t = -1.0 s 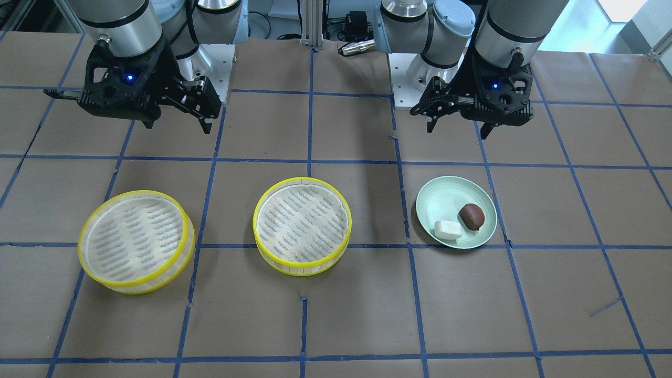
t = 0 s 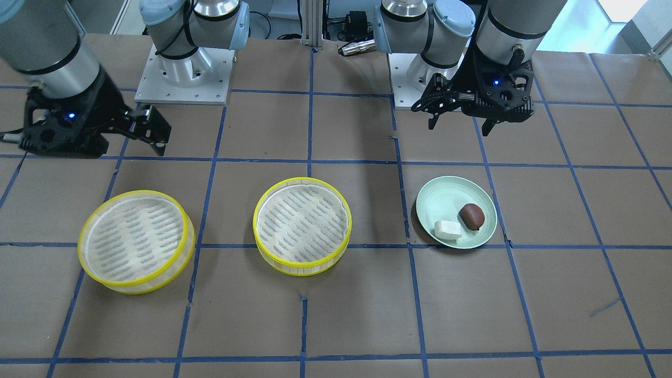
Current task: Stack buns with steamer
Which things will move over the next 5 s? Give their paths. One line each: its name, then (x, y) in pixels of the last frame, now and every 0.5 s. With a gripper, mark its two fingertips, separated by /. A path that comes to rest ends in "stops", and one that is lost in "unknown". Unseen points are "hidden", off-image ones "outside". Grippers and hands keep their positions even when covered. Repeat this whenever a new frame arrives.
yellow-rimmed steamer tray: (136, 242) (136, 242) (136, 242) (132, 235) (127, 229) (124, 222) (121, 214) (204, 221) (271, 224) (296, 217) (300, 216)
white bun: (447, 229) (447, 229) (447, 229) (448, 231) (433, 230) (374, 218) (315, 207) hidden hidden hidden hidden
robot's left gripper: (483, 135)/(435, 129) (479, 182)/(438, 178) (461, 217)/(426, 214) (457, 229)/(431, 227) (444, 226)/(440, 226) (359, 204)/(356, 204) (322, 200)/(302, 203) (368, 210)/(326, 211) (478, 225)/(436, 220) (494, 221)/(456, 217) (484, 217)/(456, 215)
robot's right gripper: (132, 167)/(83, 167) (92, 212)/(55, 217) (107, 228)/(76, 232) (96, 233)/(90, 234) (69, 234)/(65, 234) (59, 217)/(55, 217) (89, 218)/(85, 218) (160, 222)/(156, 222) (229, 212)/(225, 212) (251, 208)/(247, 207) (252, 207)/(249, 206)

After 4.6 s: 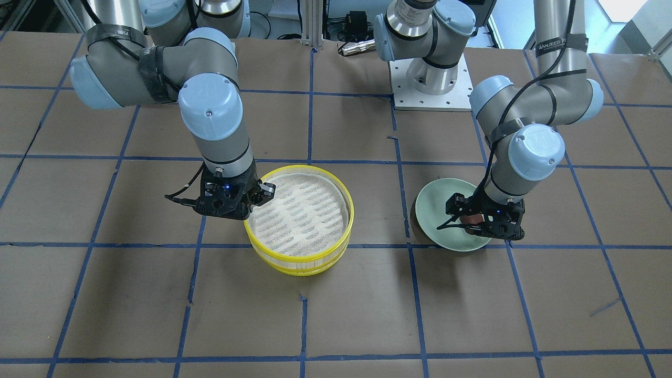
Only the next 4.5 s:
brown bun: (471, 220) (473, 222) (475, 224) (444, 219) (397, 219) (347, 226) (298, 232) (284, 234) stops
robot's left gripper: (493, 221)/(456, 217) (481, 216)/(456, 214) (473, 215)/(469, 215) (455, 209)/(452, 209) (359, 203)/(355, 203) (308, 218)/(291, 218) (339, 219)/(295, 216) (468, 189)/(420, 183) (511, 136)/(459, 132) (501, 135)/(451, 130)
robot's right gripper: (251, 208)/(247, 207) (252, 206)/(249, 206) (254, 205)/(250, 204) (258, 205)/(248, 204) (246, 194)/(205, 189) (209, 133)/(157, 125) (207, 124)/(152, 121) stops

